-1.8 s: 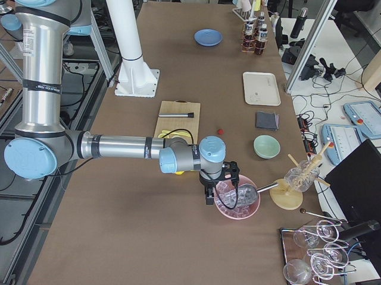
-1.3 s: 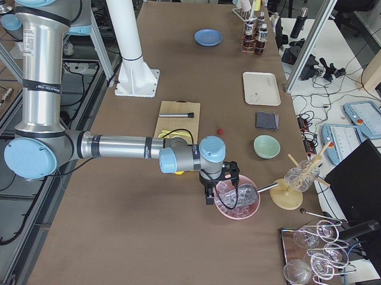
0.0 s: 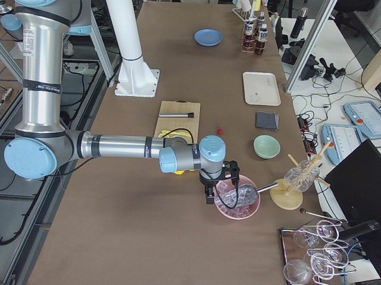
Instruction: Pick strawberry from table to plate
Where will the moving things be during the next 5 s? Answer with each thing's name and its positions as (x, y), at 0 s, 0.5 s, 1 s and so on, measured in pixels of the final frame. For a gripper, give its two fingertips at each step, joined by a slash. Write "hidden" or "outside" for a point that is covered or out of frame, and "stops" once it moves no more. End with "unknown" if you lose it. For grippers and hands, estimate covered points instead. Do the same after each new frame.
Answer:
blue plate: (208, 37) (208, 37) (208, 37) (208, 37) (208, 37) (208, 37) (208, 38) (208, 38) (212, 39) (215, 45) (215, 56)
robot's left gripper: outside/(212, 1) outside/(214, 1) outside/(216, 2) (224, 7)/(220, 10) (221, 20)/(218, 23) (216, 29)/(212, 33) (215, 31)/(212, 34) (214, 34)/(213, 34) (216, 34)/(215, 34) (218, 38)/(218, 38) (217, 51)/(217, 51)

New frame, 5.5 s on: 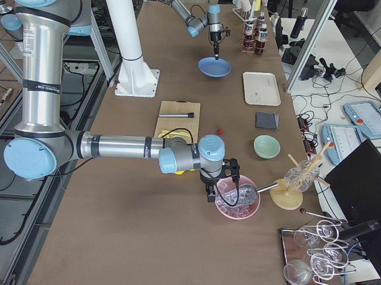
blue plate: (214, 67) (213, 73) (211, 80) (211, 82) stops
robot's left gripper: (216, 62)/(216, 62) (213, 70)/(213, 71) (213, 73)/(213, 73) (212, 74)/(212, 74) (213, 70)/(212, 73) (218, 54)/(216, 57) (224, 30)/(221, 33) (225, 10)/(221, 13) (219, 4)/(216, 8) stops
robot's right gripper: (208, 178)/(210, 198) (208, 178)/(210, 198) (208, 178)/(210, 198) (208, 178)/(210, 198) (214, 169)/(217, 188) (221, 145)/(225, 163) (227, 124)/(228, 140) (223, 121)/(223, 134) (224, 122)/(224, 134) (221, 125)/(222, 137) (219, 126)/(219, 137)

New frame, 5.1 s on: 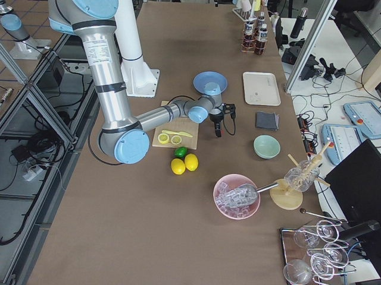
red strawberry: hidden hidden hidden (219, 100) (216, 94) (213, 87) (211, 83) (210, 84) (210, 84) hidden hidden
robot's left gripper: (218, 5)/(216, 9) (218, 5)/(216, 9) (218, 5)/(216, 9) (217, 7)/(215, 11) (217, 7)/(215, 11) (216, 7)/(214, 11) (216, 7)/(214, 11) (216, 7)/(214, 11) (216, 8)/(213, 11) (214, 6)/(212, 10) outside/(209, 4)
robot's right gripper: (219, 126)/(219, 137) (219, 128)/(219, 133) (221, 112)/(221, 116) (218, 93)/(217, 97) (212, 82)/(210, 85) (213, 81)/(211, 84) (210, 84)/(208, 87) (211, 81)/(208, 87) (219, 78)/(215, 87) (225, 86)/(222, 96) (232, 106)/(232, 118)

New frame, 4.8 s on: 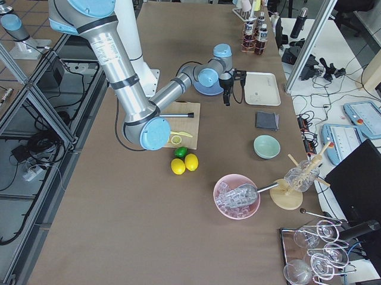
robot's right gripper: (229, 95)/(228, 106) (232, 130)/(234, 144) (225, 163)/(231, 180) (218, 185)/(225, 205) (207, 195)/(212, 216) (204, 197)/(206, 218) (205, 190)/(206, 211) stops

